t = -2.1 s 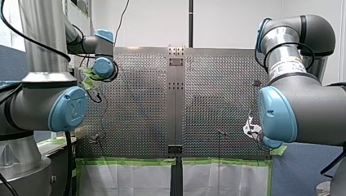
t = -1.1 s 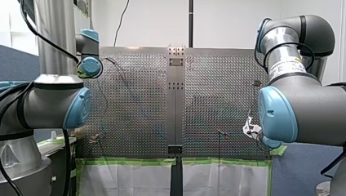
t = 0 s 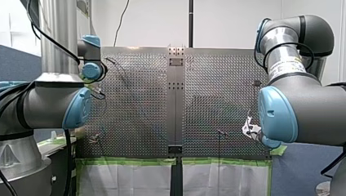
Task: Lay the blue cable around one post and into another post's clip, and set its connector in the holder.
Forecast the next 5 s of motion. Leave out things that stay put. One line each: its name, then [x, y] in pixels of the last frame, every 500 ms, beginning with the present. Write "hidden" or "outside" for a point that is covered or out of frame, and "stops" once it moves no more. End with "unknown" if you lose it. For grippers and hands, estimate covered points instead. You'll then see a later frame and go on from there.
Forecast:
blue cable: [150, 125] [150, 125] [150, 125] [150, 125] [151, 124] [154, 120] [159, 115] [164, 106] [168, 100] stops
robot's right gripper: [257, 130] [257, 130] [257, 130] [257, 130] [258, 129] [263, 124] [265, 115] [263, 103] [265, 85] [268, 81] [265, 93]

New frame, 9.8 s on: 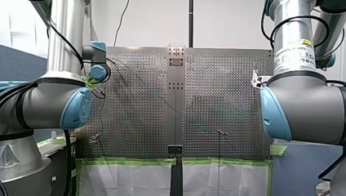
robot's left gripper: [107, 71] [107, 71] [107, 71] [107, 71] [107, 71] [107, 71] [105, 74] [104, 73] [104, 70] [100, 67] [94, 50]

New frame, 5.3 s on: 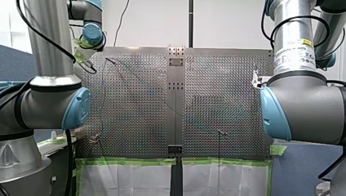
robot's left gripper: [98, 47] [107, 42] [113, 35] [114, 35] [112, 45] [111, 49] [108, 55] [107, 55] [106, 55] [104, 56] [104, 57]

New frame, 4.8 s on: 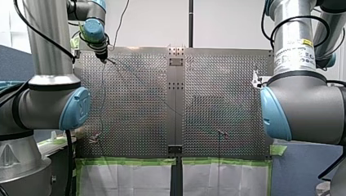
robot's left gripper: [104, 56] [104, 57] [104, 56] [105, 57] [117, 58] [125, 78] [128, 99] [132, 108] [138, 115] [149, 125] [157, 136]

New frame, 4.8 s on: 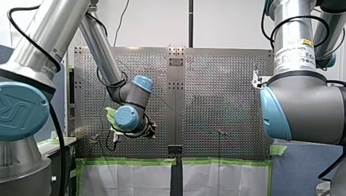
robot's left gripper: [152, 131] [163, 140] [161, 130] [157, 124] stops

